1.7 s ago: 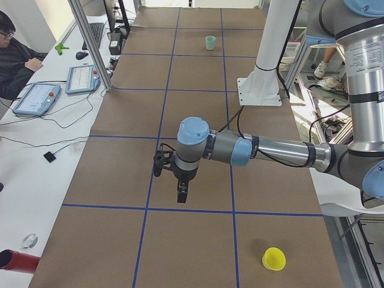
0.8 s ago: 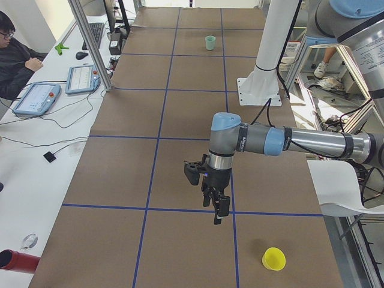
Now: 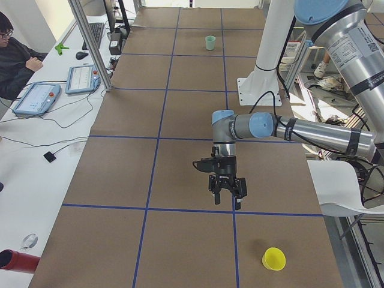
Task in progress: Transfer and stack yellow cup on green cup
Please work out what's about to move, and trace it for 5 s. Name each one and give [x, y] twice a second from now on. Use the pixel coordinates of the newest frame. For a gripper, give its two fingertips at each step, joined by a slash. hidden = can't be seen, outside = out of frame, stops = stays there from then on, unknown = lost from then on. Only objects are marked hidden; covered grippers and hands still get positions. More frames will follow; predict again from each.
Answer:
robot's left gripper: [237, 210]/[219, 205] [257, 216]/[234, 218] [262, 226]/[239, 230] [261, 228]/[241, 234] [266, 234]/[246, 241] [270, 238]/[250, 246] [271, 246]/[252, 254] [274, 253]/[253, 261] [275, 253]/[255, 262] [278, 251]/[258, 260] [280, 251]/[260, 261]

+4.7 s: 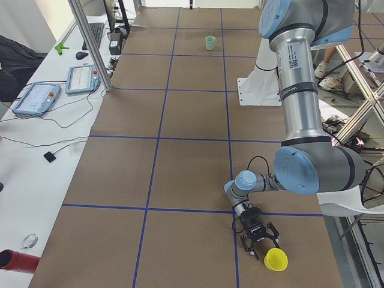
yellow cup: [275, 260] [276, 261] [276, 261] [277, 262] [278, 263] [278, 264] [280, 267] [278, 264] [277, 261] [265, 250] [214, 224]
robot's left gripper: [279, 250]/[259, 260] [281, 253]/[261, 262] [283, 255]/[264, 265] [285, 258]/[266, 269] [288, 261]/[268, 272] [288, 263]/[271, 274] [289, 269]/[275, 277] [296, 269]/[282, 277] [298, 264]/[281, 272] [277, 253]/[259, 258] [222, 230]/[205, 231]

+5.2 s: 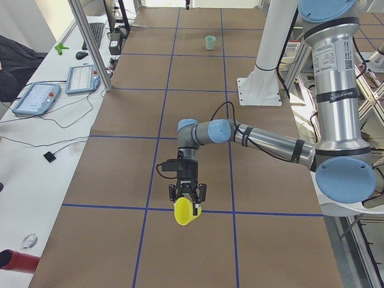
yellow cup: [187, 211] [149, 169] [140, 139] [147, 116] [155, 94] [173, 86] [182, 78] [191, 71] [201, 67] [207, 65] [205, 63]
robot's left gripper: [195, 216]/[180, 215] [149, 171]/[137, 167] [128, 143]/[123, 134] [133, 116]/[135, 106] [151, 99]/[156, 89] [171, 89]/[179, 81] [180, 83]/[188, 75] [187, 73]/[194, 65] [197, 68]/[204, 60] [202, 65]/[209, 58] [204, 61]/[211, 55]
robot's right gripper: [189, 12]/[189, 9] [188, 12]/[187, 9] [186, 12]/[186, 9] [185, 13]/[185, 10] [184, 13]/[184, 10] [183, 16]/[183, 13] [180, 26]/[181, 24] [179, 39]/[180, 36] [184, 47]/[183, 46] [190, 53]/[190, 52] [194, 54]/[195, 53]

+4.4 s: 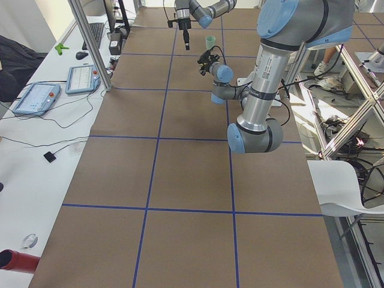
robot's right gripper: [189, 52]/[189, 52] [193, 54]/[194, 53] [198, 53]/[199, 53] [200, 53]/[201, 53] [200, 55]/[201, 54] [200, 56]/[201, 55] stops

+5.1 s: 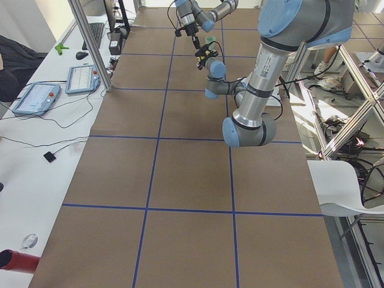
yellow cup: [203, 59] [202, 58] [193, 50] [182, 42] [179, 35] [187, 30] [196, 26] [202, 26] [206, 28] [208, 30] [209, 32]
robot's left gripper: [200, 61]/[209, 54] [199, 62]/[210, 52] [198, 62]/[208, 52] [184, 75]/[194, 65] [169, 87]/[177, 76] [164, 98]/[171, 87] [160, 112]/[168, 101] [160, 119]/[168, 107] stops
robot's right gripper: [202, 57]/[202, 57] [202, 57]/[202, 57] [194, 54]/[194, 54] [181, 43]/[181, 43] [176, 26]/[176, 26] [186, 22]/[186, 21] [195, 20]/[195, 20] [202, 23]/[202, 23] [205, 25]/[205, 25] [207, 28]/[206, 28] [207, 29]/[207, 29]

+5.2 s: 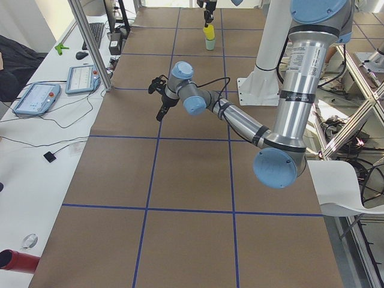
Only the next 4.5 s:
yellow cup: [209, 32] [209, 33] [209, 34] [209, 37] [210, 39] stops
robot's left gripper: [159, 120]/[167, 109] [159, 120]/[167, 108] [159, 120]/[167, 109] [158, 121]/[166, 109] [144, 136]/[154, 125] [135, 172]/[147, 157] [146, 205]/[156, 185] [148, 214]/[157, 193] [154, 218]/[162, 196] [158, 216]/[164, 194]
robot's right gripper: [207, 29]/[207, 29] [207, 31]/[207, 30] [207, 32]/[207, 31] [209, 32]/[205, 27] [208, 34]/[205, 28] [200, 30]/[198, 24] [192, 15]/[191, 9] [192, 7]/[192, 2] [194, 6]/[194, 1] [195, 5]/[195, 1]

